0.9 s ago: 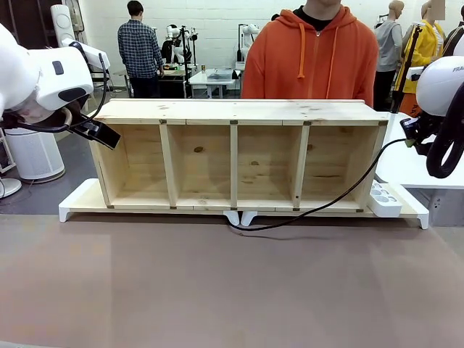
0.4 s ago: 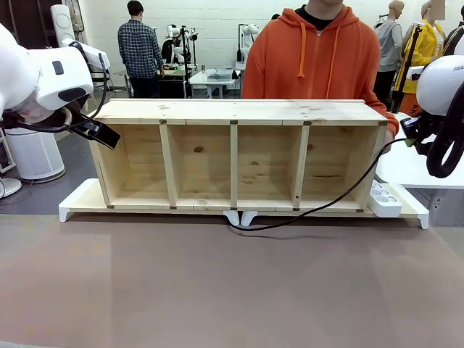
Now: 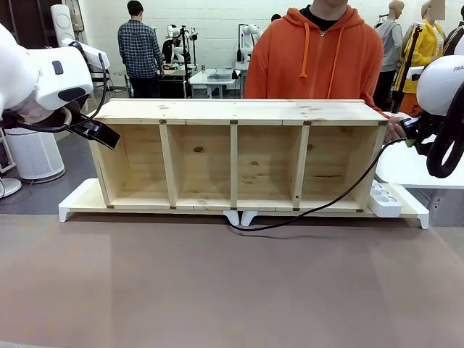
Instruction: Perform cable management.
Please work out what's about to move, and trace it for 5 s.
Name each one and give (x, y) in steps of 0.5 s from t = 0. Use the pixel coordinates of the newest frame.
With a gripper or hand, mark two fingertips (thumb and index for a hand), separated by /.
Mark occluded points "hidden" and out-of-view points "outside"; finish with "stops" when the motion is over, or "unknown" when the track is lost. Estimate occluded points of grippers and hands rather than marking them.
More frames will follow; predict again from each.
black power cable: (333, 202) (333, 202) (333, 202) (334, 202) (338, 209) (343, 215) (348, 218) (355, 215) (357, 247) (355, 235) (349, 258)
person's hand: (403, 120)/(404, 138) (417, 140)/(415, 158) (424, 143)/(419, 163) (429, 143)/(423, 163) (428, 146)/(422, 164) (426, 148)/(422, 165) (435, 158)/(431, 172) (461, 178)/(456, 188) outside outside outside
robot's right gripper: (414, 144)/(409, 145) (414, 144)/(409, 145) (414, 144)/(409, 145) (419, 144)/(405, 145) (427, 141)/(399, 145) stops

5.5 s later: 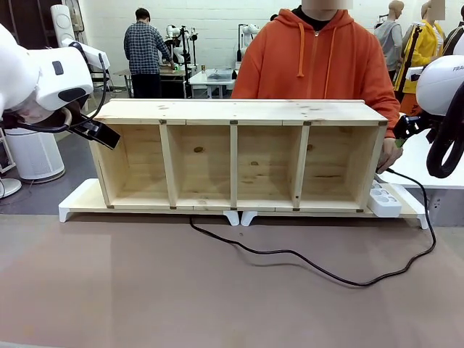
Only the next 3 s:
person's hand: (383, 161)/(379, 172) (377, 174)/(374, 184) (376, 177)/(372, 186) (378, 170)/(375, 178) (381, 161)/(378, 169) outside outside

